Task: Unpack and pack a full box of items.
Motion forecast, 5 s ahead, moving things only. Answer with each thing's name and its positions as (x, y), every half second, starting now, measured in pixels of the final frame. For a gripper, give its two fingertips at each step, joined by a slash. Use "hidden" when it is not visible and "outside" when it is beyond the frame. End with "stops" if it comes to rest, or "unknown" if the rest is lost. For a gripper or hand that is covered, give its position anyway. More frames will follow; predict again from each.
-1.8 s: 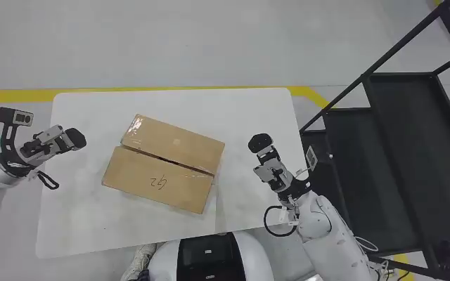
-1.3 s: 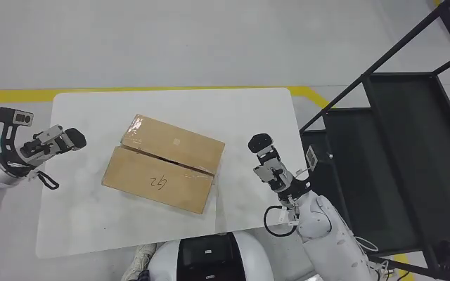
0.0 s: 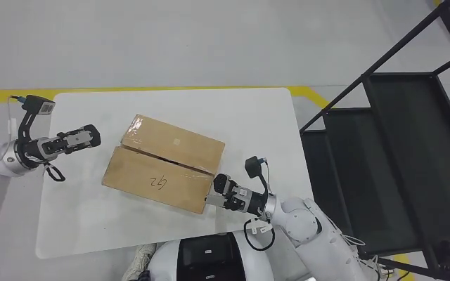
brown cardboard box: (165, 164) (165, 164) (165, 164) (165, 164) (165, 164) (166, 166) (172, 161) (179, 155) (179, 155) (177, 157) (173, 160)
robot's left gripper: (103, 133)/(89, 136) (103, 133)/(89, 136) (103, 133)/(89, 136) (101, 130)/(101, 130) (108, 149)/(120, 151) (117, 167)/(119, 168) (127, 175)/(131, 178) (134, 172)/(138, 174) (119, 151)/(114, 153) (120, 152)/(115, 155) (116, 149)/(112, 152)
robot's right gripper: (205, 200)/(215, 180) (205, 200)/(215, 180) (205, 200)/(215, 180) (215, 171)/(226, 161) (215, 151)/(228, 155) (213, 148)/(226, 154) (203, 129)/(219, 137) (212, 115)/(229, 125) (214, 149)/(227, 146) (213, 150)/(229, 144) (211, 161)/(223, 154)

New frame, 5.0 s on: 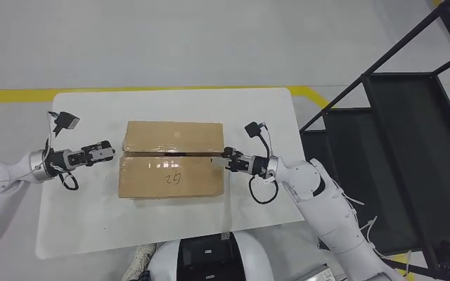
brown cardboard box: (173, 160) (165, 171) (169, 164) (173, 157) (177, 152) (182, 156) (184, 158) (184, 158) (181, 159) (179, 165) (179, 173)
robot's left gripper: (116, 149)/(112, 152) (113, 149)/(112, 151) (116, 152)/(123, 154) (129, 153)/(133, 156) (138, 148)/(144, 151) (138, 153)/(143, 157) (139, 161)/(143, 167) (118, 145)/(117, 146) stops
robot's right gripper: (211, 161)/(223, 154) (220, 177)/(223, 169) (215, 159)/(227, 164) (214, 134)/(225, 144) (215, 113)/(227, 126) (223, 113)/(238, 123) (227, 150)/(238, 148) (225, 154)/(237, 151) (221, 162)/(229, 157) (221, 203)/(215, 188) (195, 232)/(203, 215)

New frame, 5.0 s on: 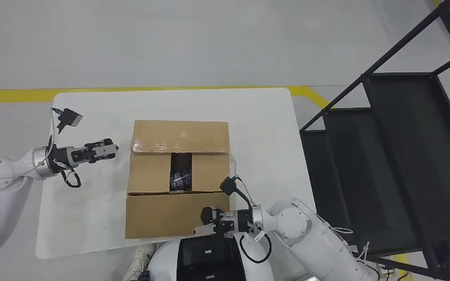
brown cardboard box: (179, 173) (179, 166) (179, 168) (179, 169) (179, 169) (179, 169) (179, 169) (179, 167) (178, 164) (177, 161) (177, 157)
robot's left gripper: (119, 147)/(116, 149) (131, 153)/(125, 158) (135, 160)/(128, 153) (139, 166)/(127, 156) (138, 166)/(125, 151) (141, 140)/(125, 122) (148, 174)/(136, 155) (141, 153)/(120, 129) (140, 125)/(111, 98) (144, 108)/(125, 82) (145, 108)/(126, 82)
robot's right gripper: (195, 232)/(203, 215) (195, 214)/(212, 202) (194, 223)/(209, 208) (199, 229)/(211, 212) (201, 228)/(212, 211) (206, 220)/(216, 205) (204, 225)/(215, 209) (208, 220)/(217, 205) (209, 216)/(220, 202) stops

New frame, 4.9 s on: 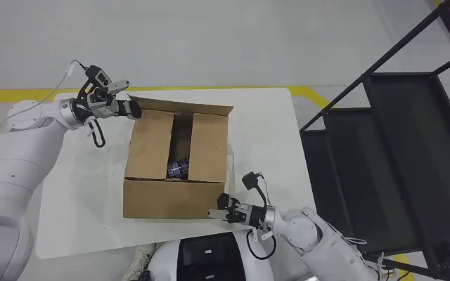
robot's left gripper: (144, 108)/(125, 82) (154, 91)/(141, 64) (148, 89)/(148, 64) (147, 104)/(148, 79) (141, 103)/(135, 75) (125, 96)/(95, 67) (115, 124)/(90, 98) (118, 125)/(93, 100) (127, 129)/(108, 104) (114, 117)/(78, 90) (87, 108)/(26, 82)
robot's right gripper: (208, 214)/(219, 200) (208, 214)/(219, 200) (208, 214)/(219, 200) (208, 214)/(219, 200) (208, 214)/(219, 200) (194, 217)/(207, 196) (162, 184)/(189, 176) (161, 183)/(189, 176) (149, 177)/(178, 177) (122, 175)/(150, 170) (71, 192)/(113, 177)

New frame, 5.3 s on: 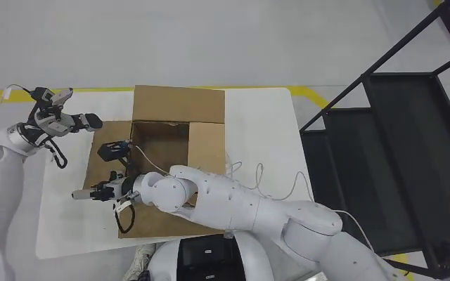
robot's left gripper: (103, 118)/(68, 89) (112, 134)/(94, 104) (121, 139)/(113, 112) (139, 125)/(130, 101) (182, 139)/(188, 121) (193, 141)/(202, 125) (210, 137)/(213, 119) (222, 145)/(221, 122) (212, 134)/(207, 113) (166, 125)/(152, 108) (132, 120)/(99, 100)
robot's right gripper: (71, 196)/(114, 179) (119, 188)/(153, 173) (180, 177)/(200, 169) (204, 178)/(217, 173) (219, 182)/(228, 178) (208, 191)/(218, 183) (204, 212)/(212, 194) (199, 220)/(204, 201) (228, 183)/(232, 178) (231, 167)/(248, 174) (224, 158)/(246, 159)

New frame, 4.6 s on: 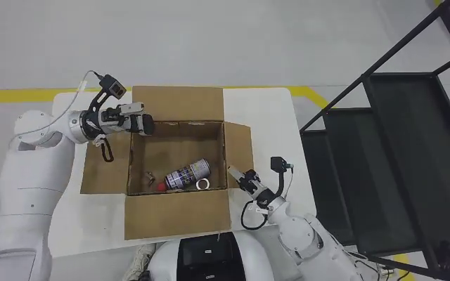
robot's left gripper: (157, 124)/(140, 106) (129, 121)/(96, 101) (134, 137)/(112, 117) stops
robot's right gripper: (228, 167)/(246, 174) (213, 159)/(240, 155) (173, 165)/(212, 149) (171, 166)/(210, 150) (171, 166)/(210, 150) (171, 171)/(207, 148) (172, 179)/(200, 145) stops

